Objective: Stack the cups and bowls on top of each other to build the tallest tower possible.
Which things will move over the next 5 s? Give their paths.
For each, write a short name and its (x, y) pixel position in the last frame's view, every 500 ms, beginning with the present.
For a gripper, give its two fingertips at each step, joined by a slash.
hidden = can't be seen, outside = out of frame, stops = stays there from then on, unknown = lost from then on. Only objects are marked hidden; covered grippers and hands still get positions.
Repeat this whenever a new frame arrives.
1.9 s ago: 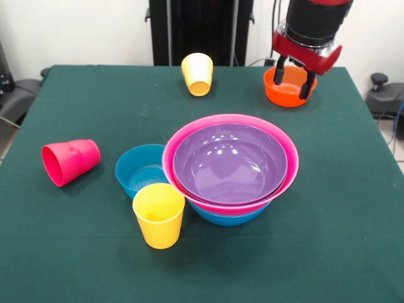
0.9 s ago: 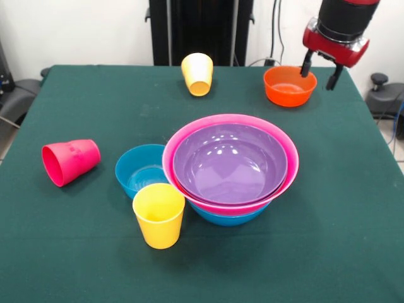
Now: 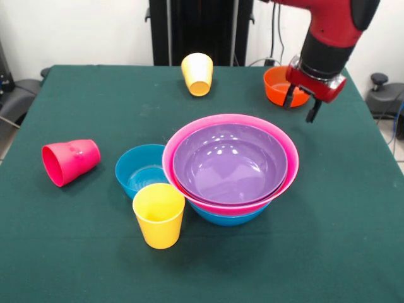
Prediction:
gripper: (305, 121)/(288, 111) (303, 119)/(286, 109) (328, 90)/(309, 80) (342, 72)/(322, 63) (338, 63)/(320, 54) (336, 69)/(318, 60) (316, 94)/(299, 84) (298, 104)/(283, 93) (298, 104)/(282, 93) (299, 104)/(284, 94) (305, 105)/(290, 95)

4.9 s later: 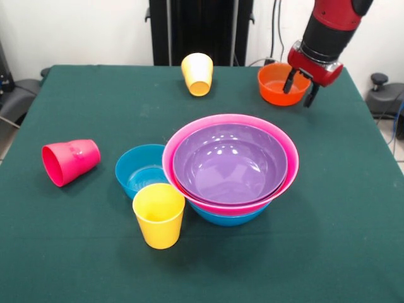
small orange bowl: (284, 84) (282, 81) (275, 83) (270, 86) (270, 86) (270, 86) (270, 86) (270, 86) (269, 85) (264, 83) (257, 81)
gripper: (304, 105)/(289, 94) (308, 109)/(293, 99) (314, 107)/(299, 97) (329, 85)/(313, 75) (327, 79)/(310, 69) (303, 77)/(288, 66) (299, 73)/(285, 63) (296, 83)/(282, 73) (284, 94)/(271, 83) (273, 103)/(261, 92) (262, 100)/(262, 100)

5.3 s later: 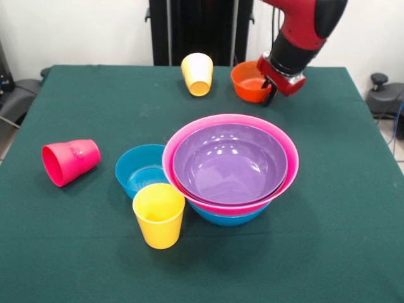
small orange bowl: (256, 81) (257, 98) (269, 119) (300, 85) (330, 42) (305, 41) (241, 75) (209, 113) (211, 135) (227, 154) (230, 161)
gripper: (262, 102)/(261, 102) (274, 121)/(274, 121) (288, 144)/(288, 144) (324, 110)/(324, 110) (356, 68)/(356, 68) (339, 65)/(339, 65) (269, 103)/(269, 103) (232, 145)/(232, 145) (237, 161)/(237, 161) (252, 178)/(230, 159) (253, 179)/(231, 161)

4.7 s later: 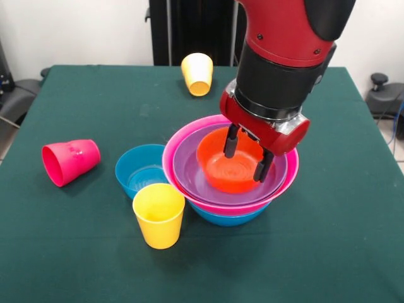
gripper: (253, 178)/(231, 160) (252, 176)/(230, 158) (191, 129)/(173, 116) (165, 83)/(150, 73) (186, 89)/(169, 80) (197, 104)/(180, 97) (189, 106)/(172, 99) (168, 114)/(152, 107) (162, 136)/(145, 129) (170, 152)/(153, 145) (160, 156)/(142, 149)

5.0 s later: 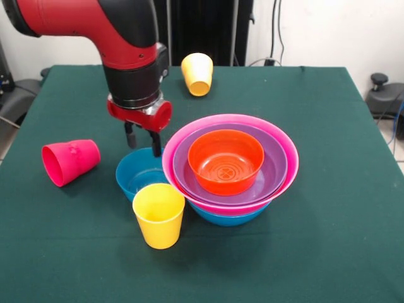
small orange bowl: (226, 162) (226, 162) (226, 162) (226, 162) (226, 162) (228, 161) (233, 156) stops
small blue bowl: (149, 177) (149, 177) (149, 177) (150, 178) (148, 175) (148, 144) (156, 97) (160, 77) (165, 64) (191, 62) (213, 70)
gripper: (156, 155)/(138, 149) (140, 156)/(123, 148) (140, 166)/(122, 159) (135, 168)/(135, 168) (129, 170)/(129, 170) (123, 134)/(123, 134) (126, 84)/(126, 84) (130, 64)/(130, 64) (134, 44)/(134, 44) (159, 33)/(159, 33) (180, 55)/(180, 55)

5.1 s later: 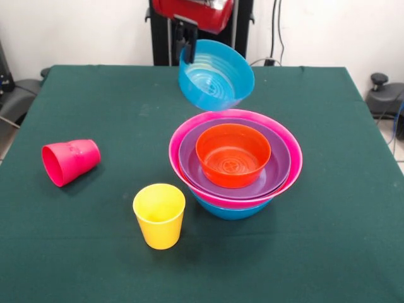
small blue bowl: (217, 75) (236, 97) (256, 113) (237, 146) stops
gripper: (185, 62)/(185, 62) (204, 85)/(204, 85) (221, 101)/(221, 101) (239, 115)/(213, 107) (237, 122)/(210, 115) (236, 126)/(210, 118) (246, 127)/(220, 119) (265, 123)/(239, 115) (269, 120)/(244, 112) (259, 127)/(235, 118) (253, 141)/(230, 132)

